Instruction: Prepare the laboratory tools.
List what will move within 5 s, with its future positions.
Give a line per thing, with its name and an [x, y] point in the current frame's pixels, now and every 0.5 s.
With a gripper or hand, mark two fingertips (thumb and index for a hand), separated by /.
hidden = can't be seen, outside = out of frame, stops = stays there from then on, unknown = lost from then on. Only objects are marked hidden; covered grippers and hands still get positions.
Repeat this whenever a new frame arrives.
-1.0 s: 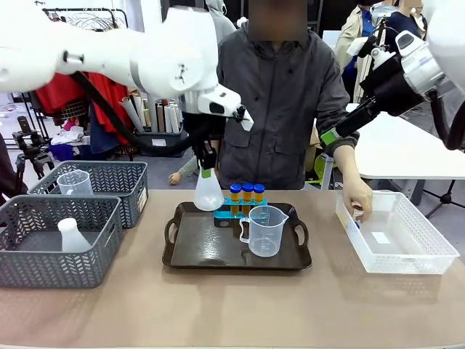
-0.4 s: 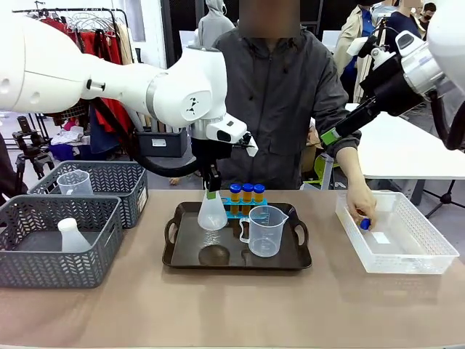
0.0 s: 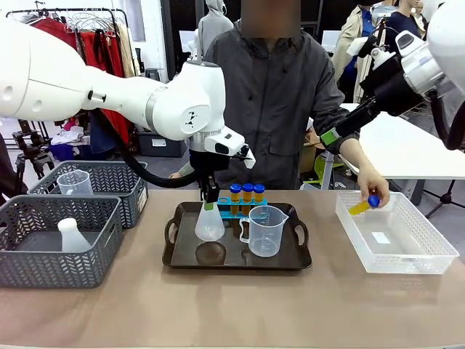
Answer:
translucent white conical flask: [210, 218] [211, 222] [210, 227] stops
blue-capped test tube with yellow liquid: [363, 205] [336, 145] [288, 88] [268, 36] [256, 4] [256, 3] [255, 10] [238, 87] [224, 159] [221, 188] [222, 198]
hand on the left: outside outside outside outside outside outside outside [202, 187]/[198, 193] [202, 186]/[198, 193] [208, 185]/[204, 191] [217, 182]/[213, 188]
hand on the right: [365, 200]/[379, 206] [347, 138]/[354, 140] [295, 81]/[295, 73] outside outside outside outside [242, 74]/[240, 65] [228, 149]/[224, 143] [234, 167]/[232, 167] [250, 160]/[252, 167]
robot's left gripper: [210, 209]/[207, 201] [211, 215]/[207, 206] [210, 219]/[206, 211] [211, 221]/[205, 208] [211, 217]/[202, 198] [211, 209]/[202, 190] [212, 212]/[202, 193] [207, 190]/[198, 174] [205, 161]/[197, 149] [191, 145]/[184, 134] [180, 137]/[175, 125]

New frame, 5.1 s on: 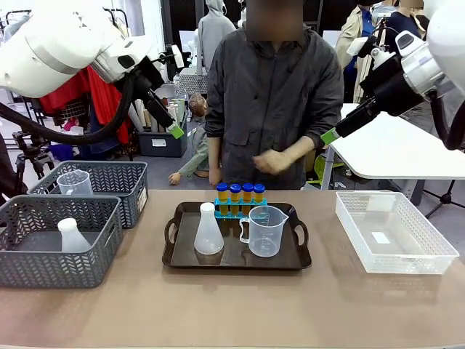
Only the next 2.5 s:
hand on the right: [254, 159]/[256, 167] [312, 187]/[316, 194] [305, 188]/[309, 196] outside outside outside

